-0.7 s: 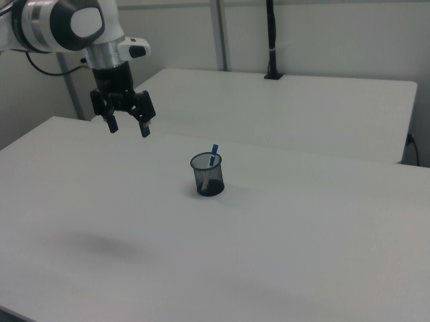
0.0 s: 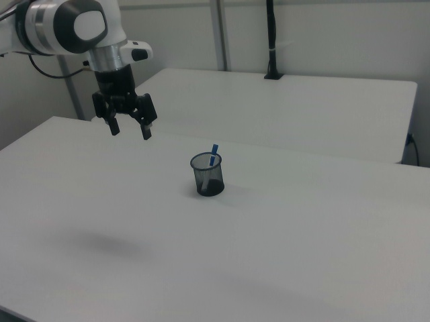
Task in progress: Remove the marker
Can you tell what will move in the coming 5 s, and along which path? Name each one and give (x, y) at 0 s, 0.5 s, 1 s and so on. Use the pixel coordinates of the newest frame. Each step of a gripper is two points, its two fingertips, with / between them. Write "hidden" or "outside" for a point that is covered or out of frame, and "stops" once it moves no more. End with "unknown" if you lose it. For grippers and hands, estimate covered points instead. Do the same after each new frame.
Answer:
blue and white marker: (210, 168) (210, 168) (210, 168) (210, 168) (210, 168) (210, 168) (210, 167) (210, 165) (204, 151) (197, 137) (178, 154)
gripper: (148, 138)/(119, 134) (167, 136)/(139, 132) (202, 139)/(176, 135) (224, 142)/(199, 137) (229, 149)/(210, 143) (225, 152)/(210, 148) (220, 148)/(215, 146) (220, 145)/(216, 144) (220, 119)/(215, 118) (209, 113)/(204, 112) (179, 126)/(174, 125)

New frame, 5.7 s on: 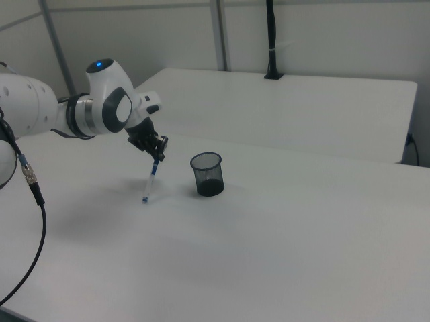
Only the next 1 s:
blue and white marker: (151, 179) (167, 184) (183, 189)
gripper: (163, 158)/(158, 157) (165, 159)/(150, 157) (159, 150)/(137, 147)

